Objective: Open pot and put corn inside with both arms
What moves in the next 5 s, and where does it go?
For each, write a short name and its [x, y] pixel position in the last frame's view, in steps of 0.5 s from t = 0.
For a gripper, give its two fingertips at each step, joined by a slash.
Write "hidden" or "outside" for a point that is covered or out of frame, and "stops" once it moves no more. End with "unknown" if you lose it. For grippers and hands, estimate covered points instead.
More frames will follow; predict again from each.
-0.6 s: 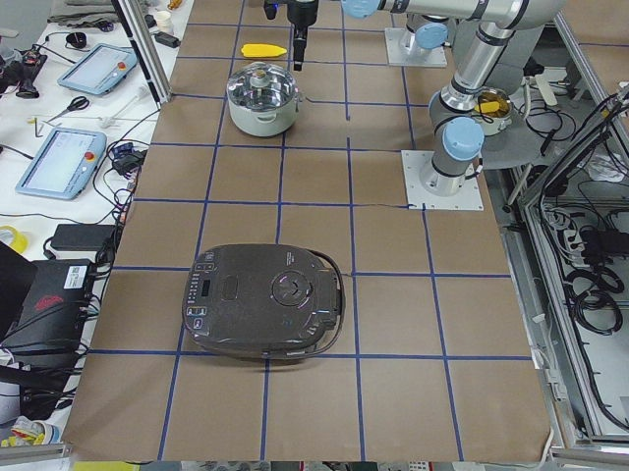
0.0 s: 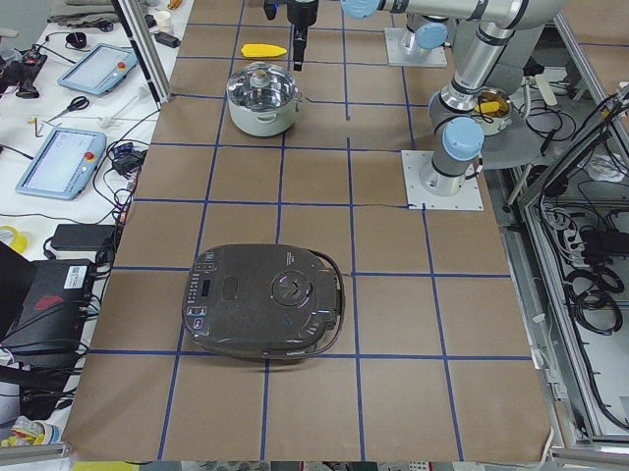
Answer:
right gripper: [298, 71]/[298, 65] [298, 71]/[298, 65] [297, 70]/[297, 64] [285, 66]/[285, 59] [272, 61]/[273, 54] [263, 61]/[264, 53] [260, 73]/[261, 64] [258, 85]/[259, 74] stops

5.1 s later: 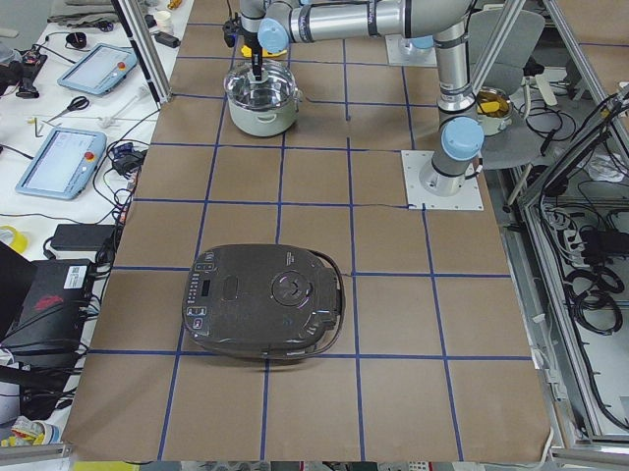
glass pot lid: [259, 83] [261, 118] [263, 152] [265, 181] [268, 197] [272, 200] [274, 204] stops
yellow corn cob: [263, 50] [259, 39] [254, 29] [253, 33] [258, 54] [263, 80] [266, 88] [266, 93] [264, 96] stops
right gripper: [258, 80]/[258, 75] [259, 115]/[260, 109] [261, 150]/[262, 144] [264, 179]/[264, 172] [267, 195]/[267, 188] [270, 199]/[270, 192] [272, 203]/[272, 196] [274, 199]/[274, 191] [276, 190]/[276, 181] [278, 180]/[278, 170] [284, 138]/[284, 129]
left gripper: [266, 54]/[267, 47] [262, 44]/[263, 37] [258, 34]/[259, 27] [258, 38]/[259, 31] [262, 60]/[263, 52] [268, 84]/[268, 77] [271, 91]/[271, 84] outside outside outside outside

